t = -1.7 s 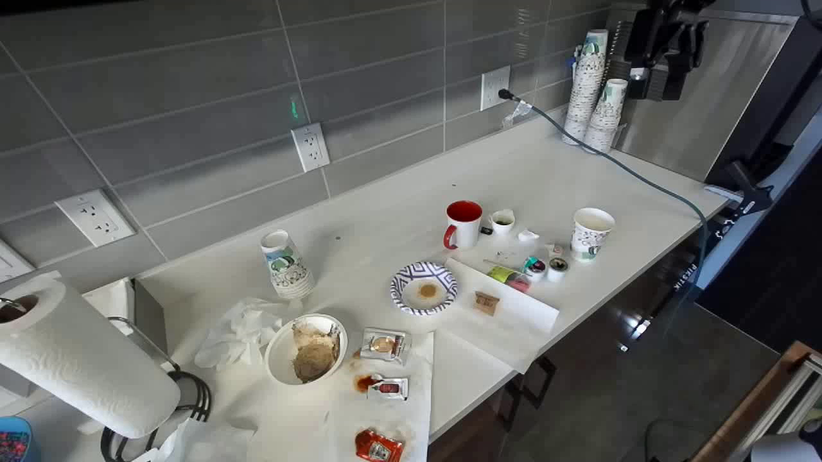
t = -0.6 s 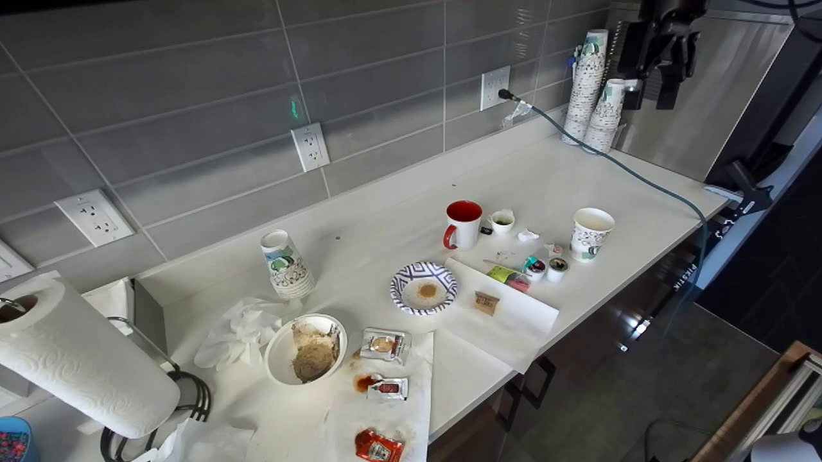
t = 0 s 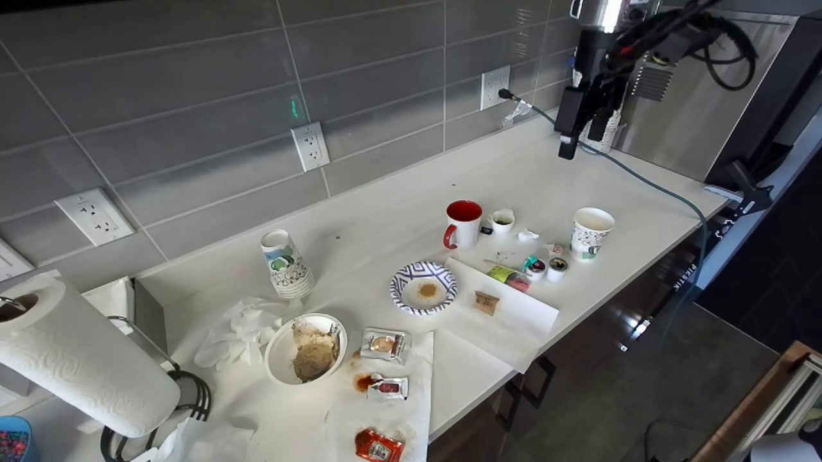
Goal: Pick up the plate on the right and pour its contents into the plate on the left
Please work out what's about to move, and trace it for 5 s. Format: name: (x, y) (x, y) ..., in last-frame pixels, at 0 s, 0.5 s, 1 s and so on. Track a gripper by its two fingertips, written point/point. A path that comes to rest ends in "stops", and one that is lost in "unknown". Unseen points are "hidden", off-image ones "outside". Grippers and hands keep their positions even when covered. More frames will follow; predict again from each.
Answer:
gripper: (594, 140)/(568, 157) (561, 166)/(539, 189) (561, 166)/(539, 189) (561, 166)/(539, 189) (561, 166)/(539, 189) (561, 166)/(539, 189) (540, 172)/(515, 196) (501, 214)/(476, 240) (491, 228)/(467, 255) (476, 239)/(451, 265) (457, 240)/(430, 264)

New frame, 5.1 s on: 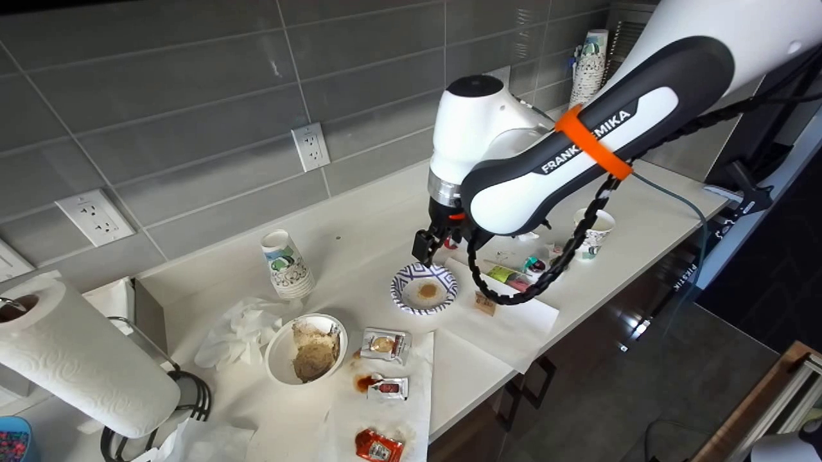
blue patterned paper plate: (424, 289) (424, 289) (424, 289) (424, 289) (424, 289) (424, 289) (424, 289) (424, 289) (421, 287) (417, 285) (407, 282)
gripper: (455, 240)/(428, 264) (448, 243)/(420, 265) (442, 242)/(415, 263) (435, 248)/(410, 269) (437, 247)/(414, 268) (437, 249)/(417, 271) (433, 254)/(418, 273) (430, 257)/(419, 272) (427, 258)/(418, 270) stops

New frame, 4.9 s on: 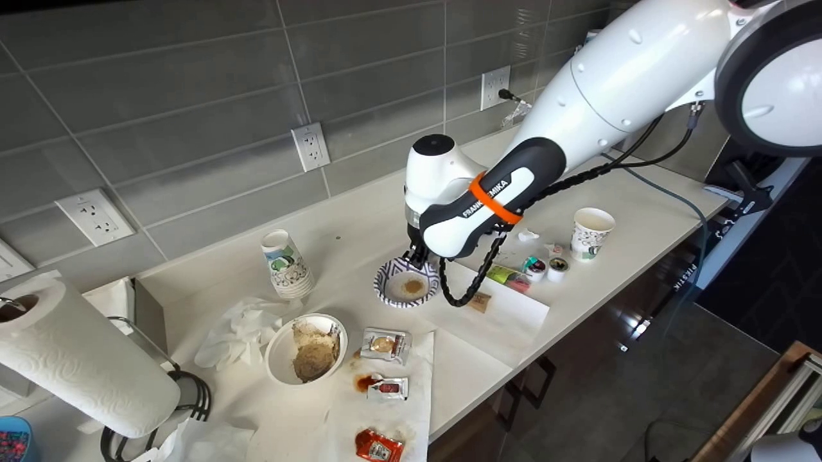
blue patterned paper plate: (407, 282) (405, 278) (403, 278) (402, 279) (398, 279) (388, 278) (370, 275) (346, 276) (320, 282) (295, 286) (275, 287)
gripper: (423, 261)/(419, 267) (418, 258)/(416, 261) (417, 259)/(416, 261) (411, 256)/(410, 258) (416, 259)/(414, 261) (406, 256)/(404, 258) (390, 252)/(388, 254) (365, 249)/(363, 251) (337, 251)/(335, 254) (318, 257)/(316, 260) (295, 255)/(293, 258)

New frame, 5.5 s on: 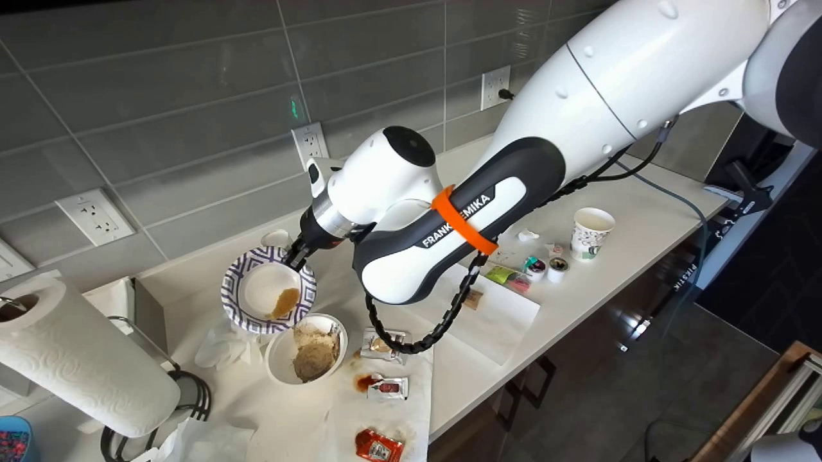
blue patterned paper plate: (268, 290) (261, 282) (255, 275) (253, 273) (253, 272) (253, 271) (251, 266) (248, 263) (245, 262) (243, 259) (239, 254)
gripper: (289, 259)/(287, 262) (283, 250)/(281, 253) (274, 243)/(272, 247) (273, 242)/(272, 246) (274, 238)/(272, 242) (272, 236)/(270, 240) (270, 230)/(269, 234) (268, 227)/(266, 231) (265, 225)/(264, 230) (267, 224)/(266, 228) (262, 214)/(261, 219)

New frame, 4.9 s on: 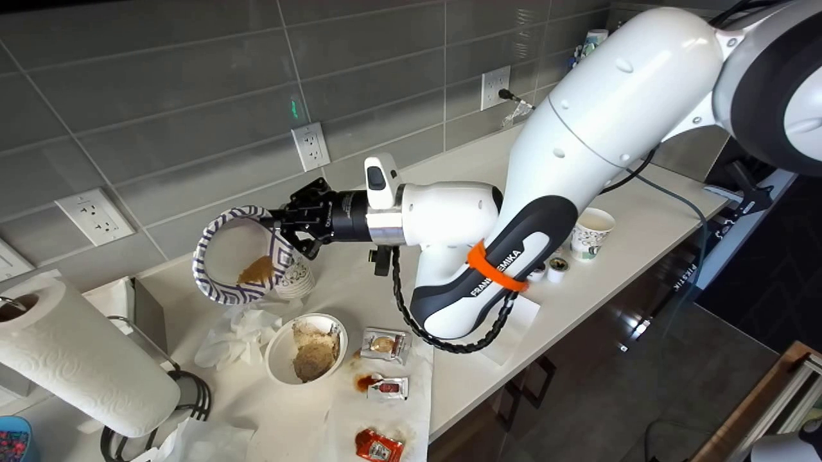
blue patterned paper plate: (242, 255) (234, 249) (231, 248) (230, 244) (230, 248) (230, 256) (232, 254) (231, 248) (235, 245) (239, 244) (248, 239)
gripper: (264, 219)/(263, 223) (256, 210)/(255, 214) (254, 207)/(253, 212) (253, 204)/(252, 209) (252, 204)/(250, 209) (248, 215)/(247, 220) (251, 215)/(250, 220) (250, 209)/(249, 214) (253, 202)/(252, 207) (258, 204)/(257, 209) (264, 201)/(263, 206)

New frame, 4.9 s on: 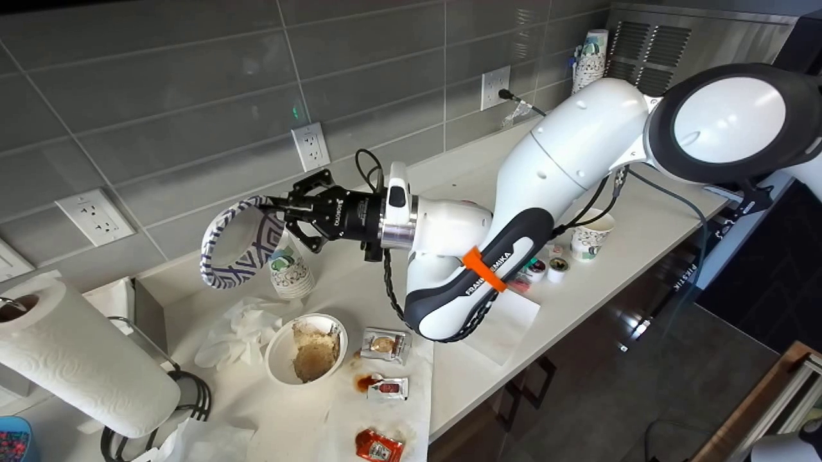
blue patterned paper plate: (243, 243) (260, 231) (277, 236) (291, 250) (304, 261) (313, 269) (324, 280) (333, 285) (344, 282) (364, 288) (366, 299)
gripper: (262, 203)/(261, 208) (278, 195)/(277, 200) (290, 198)/(289, 203) (302, 214)/(302, 219) (313, 226)/(312, 230) (320, 233)/(320, 238) (329, 245)/(329, 249) (334, 246)/(334, 251) (345, 241)/(346, 245) (362, 254)/(363, 258) (363, 261)/(364, 264)

